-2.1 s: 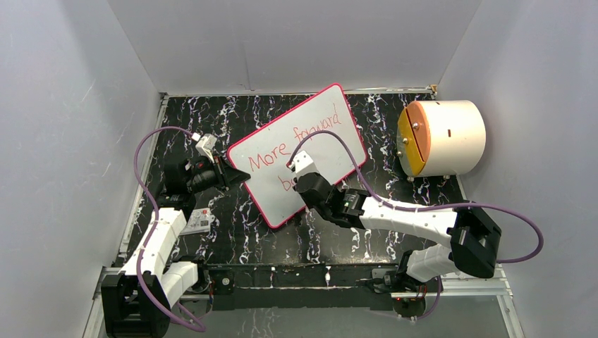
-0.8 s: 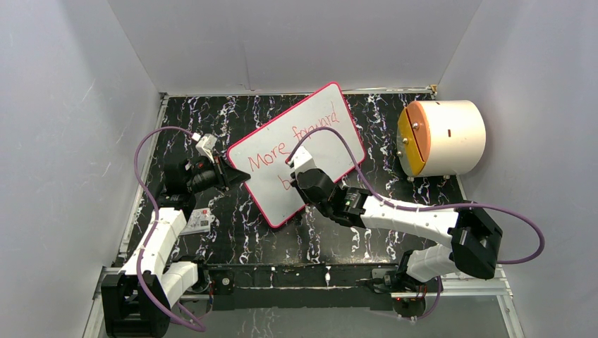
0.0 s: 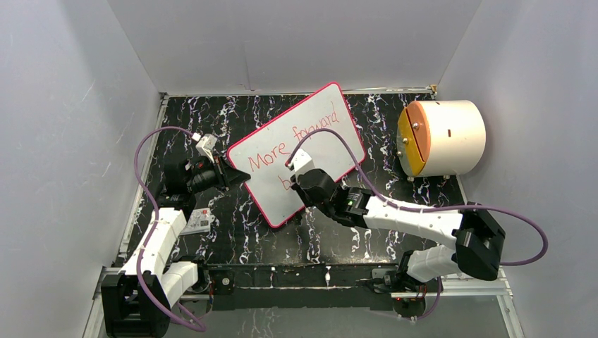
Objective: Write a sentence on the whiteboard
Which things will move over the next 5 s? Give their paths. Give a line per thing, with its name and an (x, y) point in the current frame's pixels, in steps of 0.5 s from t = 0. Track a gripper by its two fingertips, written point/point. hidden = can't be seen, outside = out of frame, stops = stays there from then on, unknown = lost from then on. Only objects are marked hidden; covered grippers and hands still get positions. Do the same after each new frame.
white marker: (297, 183) (304, 176) (307, 174) (306, 172) (306, 173) (306, 175) (308, 177) (311, 176) (314, 173) stops
robot's right gripper: (299, 186)/(301, 184) (306, 178)/(308, 176) (308, 175)/(310, 173) (306, 172)/(308, 171) (304, 171)/(306, 170) (307, 176)/(309, 174) (311, 183)/(313, 182) (313, 178)/(315, 177) (315, 175)/(317, 174) stops

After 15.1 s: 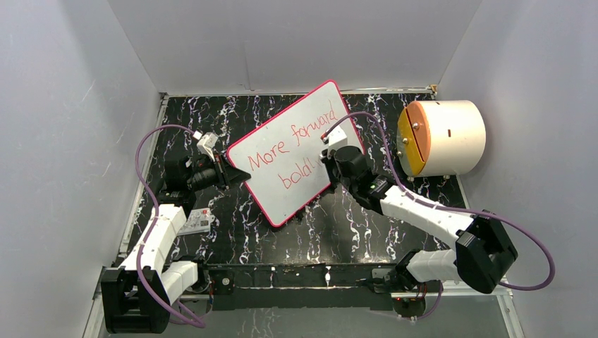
white marker: (329, 157) (329, 157) (330, 166) (334, 172) (340, 162) (340, 161) (339, 159) (354, 159) (369, 159) (378, 160) (387, 161)
robot's left gripper: (248, 174)/(249, 175) (248, 174)/(249, 175) (248, 174)/(249, 175) (248, 174)/(249, 175) (248, 174)/(249, 175) (248, 174)/(249, 175) (248, 175)/(249, 175) (242, 173)/(248, 173) (215, 158)/(232, 154) (185, 163)/(208, 152) (188, 175)/(201, 168)
robot's right gripper: (327, 162)/(329, 161) (326, 163)/(328, 162) (327, 178)/(329, 177) (331, 181)/(333, 180) (337, 167)/(339, 166) (334, 163)/(336, 163) (334, 163)/(336, 162) (351, 154)/(353, 154) (373, 159)/(376, 159) (391, 161)/(393, 160) (390, 165)/(392, 164)

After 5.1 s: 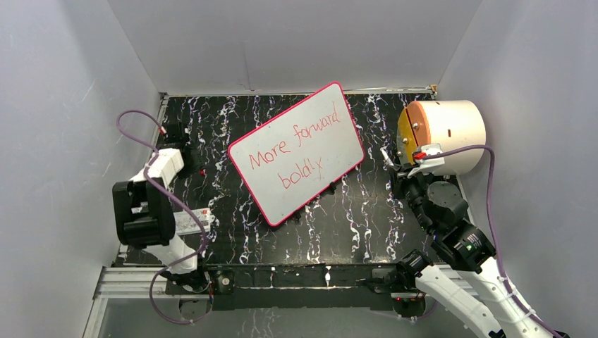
white marker: (390, 162) (390, 162) (390, 162) (388, 163) (373, 166) (341, 167) (309, 169) (286, 170) (277, 169) stops
red marker cap: (202, 171) (202, 170) (202, 170) (203, 171) (204, 167) (206, 153) (208, 139) (218, 136) (239, 137) (248, 139) (255, 141)
robot's left gripper: (189, 174)/(200, 169) (196, 165)/(203, 162) (198, 169)/(203, 168) (200, 169)/(203, 168) (202, 168)/(205, 166) (198, 150)/(200, 148) (206, 138)/(207, 135) (215, 132)/(216, 130) (238, 135)/(239, 134) (248, 135)/(248, 134) (254, 137)/(255, 136)
robot's right gripper: (390, 165)/(393, 164) (390, 165)/(393, 164) (390, 165)/(393, 164) (390, 165)/(393, 164) (376, 165)/(379, 165) (346, 163)/(348, 162) (310, 167)/(312, 165) (288, 171)/(290, 169) (277, 171)/(279, 168) stops

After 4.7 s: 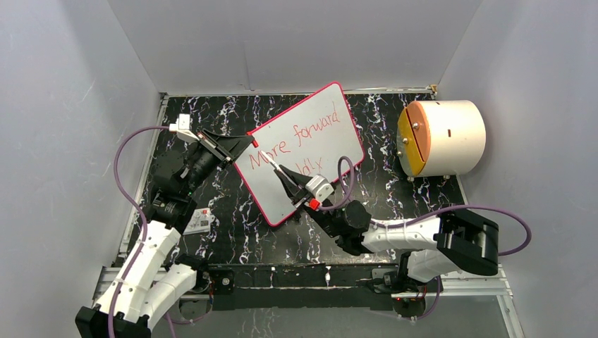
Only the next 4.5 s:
white marker: (275, 165) (276, 164) (278, 163) (279, 163) (284, 161) (292, 158) (298, 162) (299, 165) (301, 165) (310, 163)
red marker cap: (252, 140) (257, 142) (261, 143) (266, 144) (273, 143) (281, 142) (288, 148) (289, 152) (292, 152) (300, 149)
robot's left gripper: (252, 137)/(252, 135) (257, 139)/(257, 137) (260, 140)/(260, 138) (268, 145)/(269, 143) (273, 144)/(274, 143) (287, 157)/(287, 157) (280, 162)/(287, 158) (283, 154)/(291, 146) (296, 148)/(297, 146) (293, 150)/(294, 149)
robot's right gripper: (276, 167)/(278, 165) (276, 166)/(279, 164) (278, 164)/(280, 162) (278, 162)/(280, 161) (280, 159)/(283, 157) (290, 155)/(292, 154) (298, 162)/(301, 161) stops

